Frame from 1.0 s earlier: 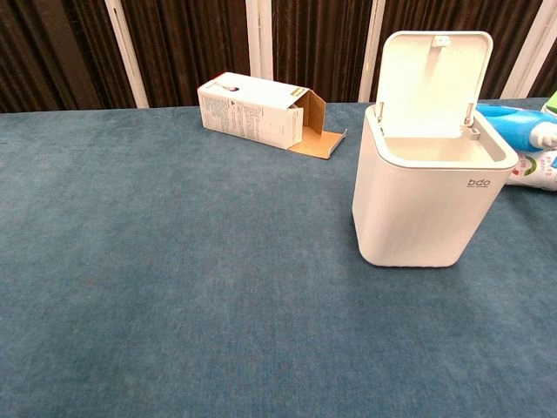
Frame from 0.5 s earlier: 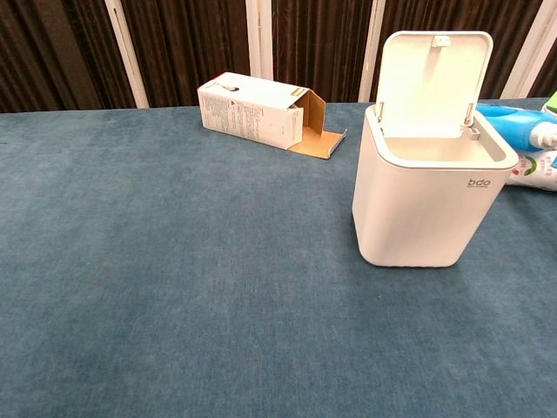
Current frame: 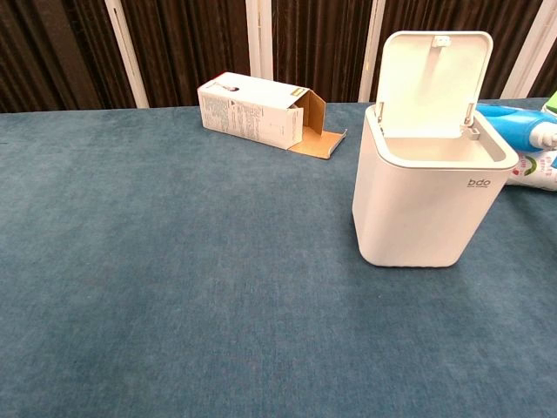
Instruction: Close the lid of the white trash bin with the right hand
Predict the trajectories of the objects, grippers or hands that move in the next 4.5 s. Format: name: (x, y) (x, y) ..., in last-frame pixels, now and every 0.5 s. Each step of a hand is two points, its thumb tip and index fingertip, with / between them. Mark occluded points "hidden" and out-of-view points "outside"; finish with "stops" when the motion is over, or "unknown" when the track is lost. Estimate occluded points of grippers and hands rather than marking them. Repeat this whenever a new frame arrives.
white trash bin lid: (431, 84) (431, 84) (431, 84) (432, 85) (438, 90) (440, 108) (438, 127) (436, 136) stops
right robot hand: outside outside outside (504, 42)/(459, 38) (504, 63)/(455, 56) (508, 100)/(451, 96) (499, 135)/(442, 130) (493, 147)/(436, 138) (515, 92)/(457, 79) outside

